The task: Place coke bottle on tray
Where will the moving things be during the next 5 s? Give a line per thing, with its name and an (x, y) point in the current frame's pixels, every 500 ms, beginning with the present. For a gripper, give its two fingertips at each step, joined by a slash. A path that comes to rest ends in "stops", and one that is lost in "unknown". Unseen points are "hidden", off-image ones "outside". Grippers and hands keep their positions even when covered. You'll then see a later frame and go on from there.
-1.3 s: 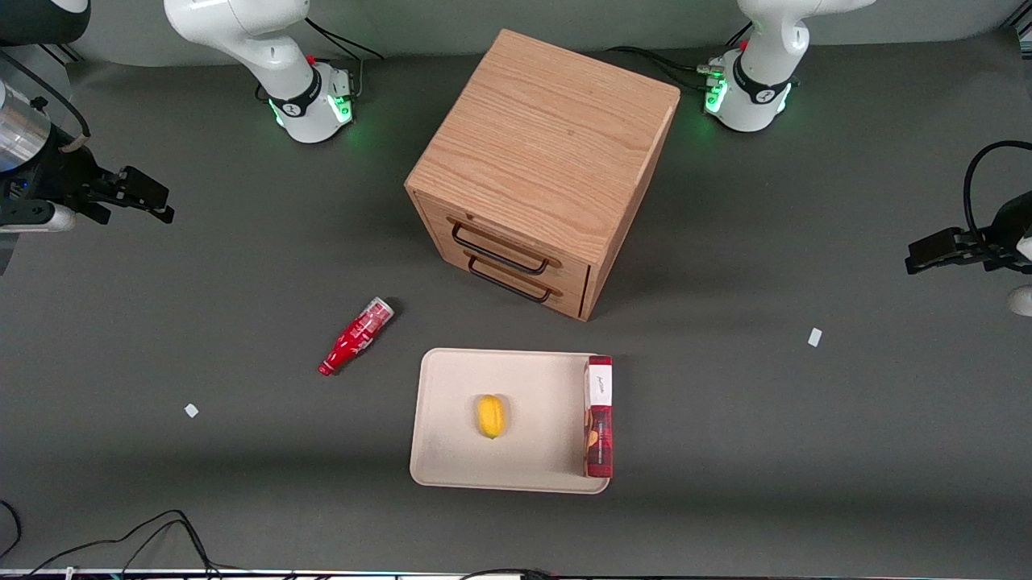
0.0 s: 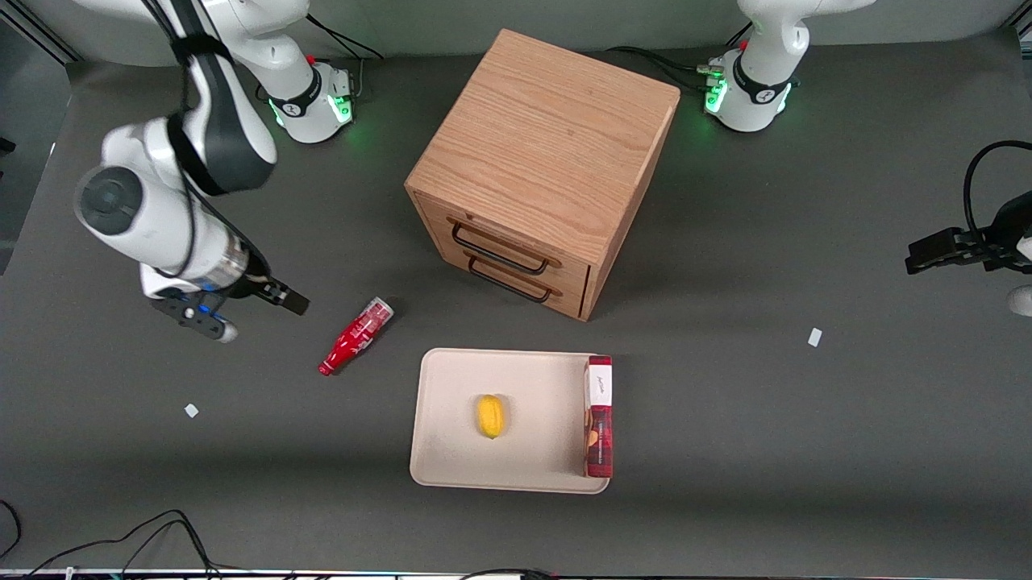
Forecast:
red coke bottle: (358, 335) (358, 335) (358, 335) (358, 335) (355, 338) (334, 340) (321, 351) (389, 386) (423, 411) (440, 424) (444, 425)
gripper: (263, 287)/(304, 309) (326, 313)/(358, 335) (344, 322)/(374, 345) (353, 329)/(371, 342) (352, 332)/(370, 345) (329, 332)/(351, 344) (304, 345)/(333, 351) (383, 384)/(414, 380) (424, 420)/(450, 417) (432, 423)/(457, 420) (431, 425)/(459, 423)

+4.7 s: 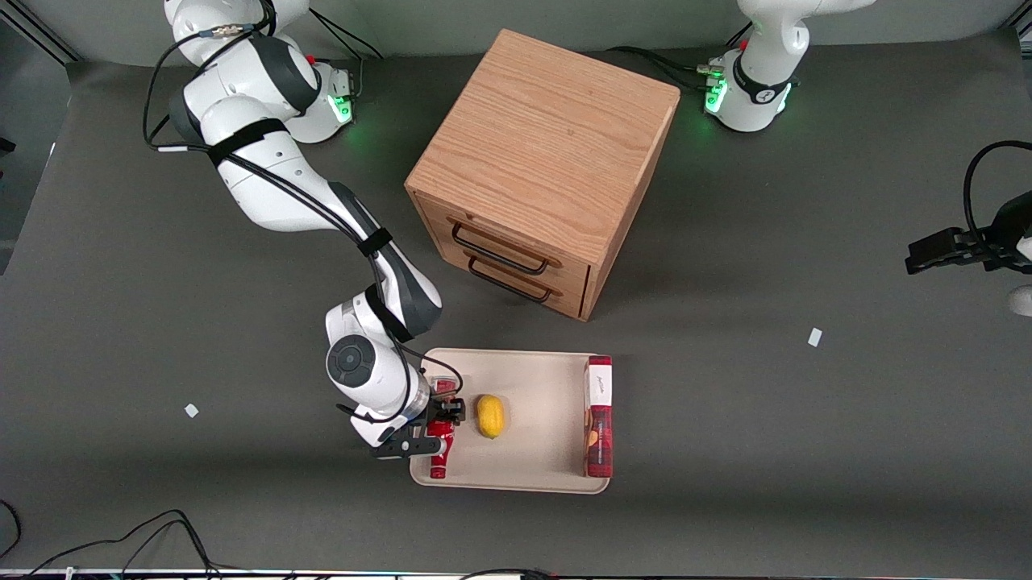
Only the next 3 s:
red coke bottle: (442, 425) (445, 425) (452, 425) (461, 425) stops
gripper: (434, 424)/(458, 422) (424, 427)/(464, 425) (400, 431)/(445, 430) (302, 381)/(352, 381) (199, 302)/(251, 302) (150, 217)/(205, 213) (125, 210)/(183, 207)

